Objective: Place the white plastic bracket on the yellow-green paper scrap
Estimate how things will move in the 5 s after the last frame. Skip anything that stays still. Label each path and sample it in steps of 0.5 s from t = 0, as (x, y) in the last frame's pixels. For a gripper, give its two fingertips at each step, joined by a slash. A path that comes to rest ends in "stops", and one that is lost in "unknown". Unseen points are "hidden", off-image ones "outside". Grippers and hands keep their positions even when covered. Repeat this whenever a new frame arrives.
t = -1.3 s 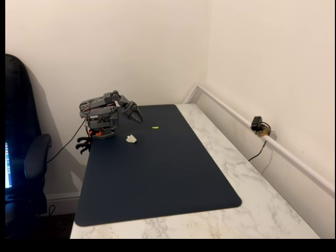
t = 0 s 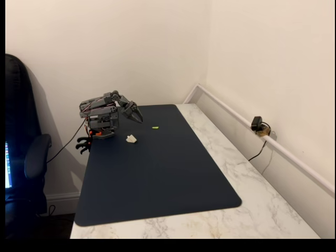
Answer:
grey robot gripper: (141, 123)/(142, 122) (144, 119)/(146, 118) (148, 115)/(149, 114) (151, 111)/(153, 110) (145, 114)/(149, 113) (140, 117)/(145, 116) (132, 127)/(141, 125) (129, 131)/(140, 129) (128, 135)/(141, 132) (128, 139)/(141, 135) (127, 141)/(140, 137)

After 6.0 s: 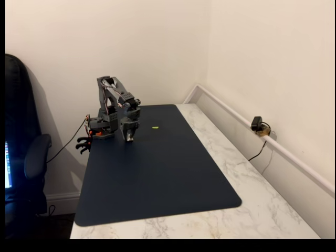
white plastic bracket: (129, 138) (131, 131) (143, 121) (150, 120) (155, 120) (155, 122) (155, 124) stops
grey robot gripper: (126, 142)/(132, 139) (128, 134)/(133, 132) (141, 124)/(146, 121) (148, 124)/(153, 121) (153, 124)/(157, 121) (154, 125)/(158, 123) (153, 125)/(161, 121) (151, 119)/(158, 116) (147, 112)/(150, 110) (146, 114)/(147, 112) (146, 118)/(147, 117)

